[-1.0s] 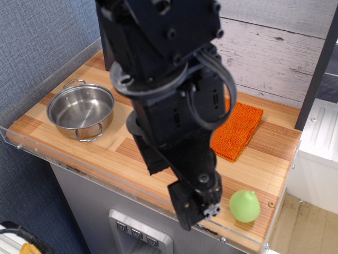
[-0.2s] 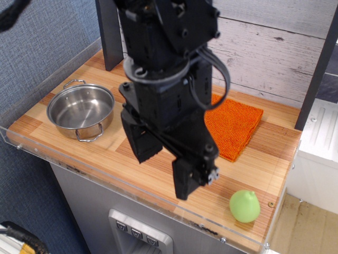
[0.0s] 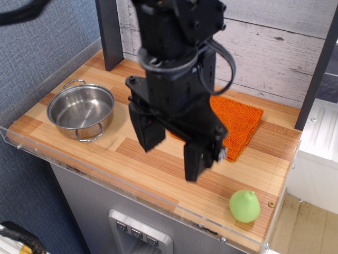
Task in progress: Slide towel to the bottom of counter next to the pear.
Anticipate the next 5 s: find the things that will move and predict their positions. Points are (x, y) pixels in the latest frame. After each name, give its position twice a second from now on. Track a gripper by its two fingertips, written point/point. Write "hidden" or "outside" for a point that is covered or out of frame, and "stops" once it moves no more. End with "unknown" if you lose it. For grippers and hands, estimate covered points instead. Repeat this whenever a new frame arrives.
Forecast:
orange towel: (218, 124) (218, 124) (218, 124) (218, 124) (216, 124) (212, 131) (210, 138) (202, 152) (192, 166) (182, 172) (177, 174)
black robot gripper: (153, 149)/(192, 180) (175, 125)/(211, 146) (191, 118)/(224, 134) (193, 118)/(225, 133) (192, 120)/(223, 134) (187, 128)/(218, 142) (185, 135)/(215, 151) (177, 148)/(208, 167) (167, 160)/(198, 182) (157, 167)/(187, 189) (149, 171)/(180, 192)

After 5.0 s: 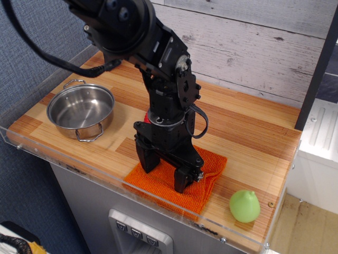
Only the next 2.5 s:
black robot gripper: (149, 171)/(180, 192) (148, 155)/(180, 176) (142, 143)/(178, 164) (126, 121)/(162, 138) (116, 96)/(151, 111) (119, 74)/(152, 85)

